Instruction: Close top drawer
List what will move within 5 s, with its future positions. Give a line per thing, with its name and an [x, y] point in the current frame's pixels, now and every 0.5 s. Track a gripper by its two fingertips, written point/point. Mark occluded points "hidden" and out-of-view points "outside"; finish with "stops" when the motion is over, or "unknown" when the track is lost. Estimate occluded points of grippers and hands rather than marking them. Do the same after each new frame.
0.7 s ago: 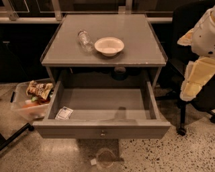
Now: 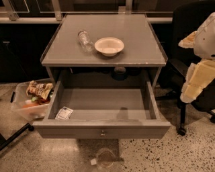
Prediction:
gray wooden drawer: [103, 103] [103, 103] [103, 103] [103, 103] [103, 103] [103, 103] [103, 103] [103, 102] [103, 100] [103, 97] [104, 88]
robot gripper with yellow fingers: [179, 44]/[184, 101] [172, 63]/[177, 116] [164, 80]/[171, 133] [155, 98]/[161, 144] [145, 121]/[145, 144] [140, 133]/[141, 140] [138, 134]/[138, 139] [137, 131]/[138, 136] [136, 129]/[137, 134] [131, 118]/[131, 128] [127, 104]/[128, 128]

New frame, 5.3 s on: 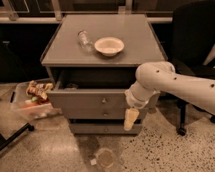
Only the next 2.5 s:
robot gripper with yellow fingers: [125, 92]/[127, 129] [135, 94]/[135, 131] [132, 96]/[133, 129] [128, 99]/[128, 123] [122, 98]/[121, 112] [123, 91]/[121, 116]

